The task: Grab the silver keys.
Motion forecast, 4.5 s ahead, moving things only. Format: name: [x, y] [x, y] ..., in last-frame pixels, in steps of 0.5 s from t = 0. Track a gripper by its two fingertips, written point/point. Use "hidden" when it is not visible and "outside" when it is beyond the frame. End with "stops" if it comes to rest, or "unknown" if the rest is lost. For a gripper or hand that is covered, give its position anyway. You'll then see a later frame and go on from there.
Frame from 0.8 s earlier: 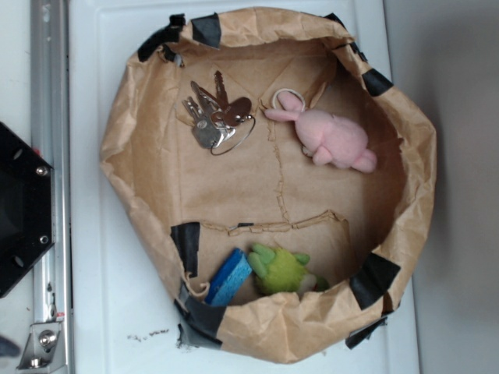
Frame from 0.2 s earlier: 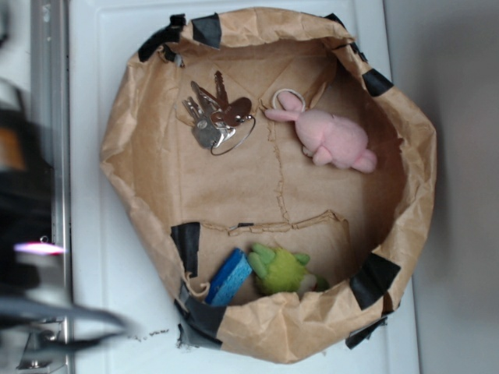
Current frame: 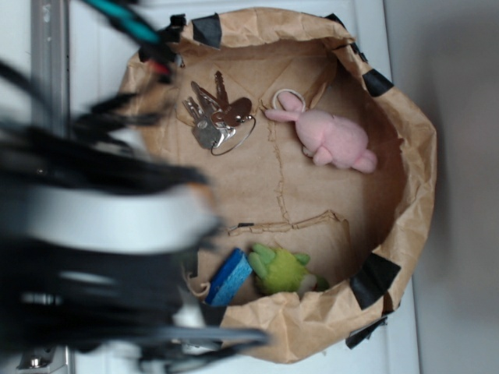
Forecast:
black robot gripper: [117, 175]/[136, 269] [211, 120]/[240, 210] [225, 101]/[259, 190] [215, 93]/[250, 178] [210, 92]/[245, 173] [207, 93]/[239, 168] [211, 105]/[228, 144] [214, 113]/[222, 131] [222, 112]/[230, 129] [235, 132]/[244, 150]

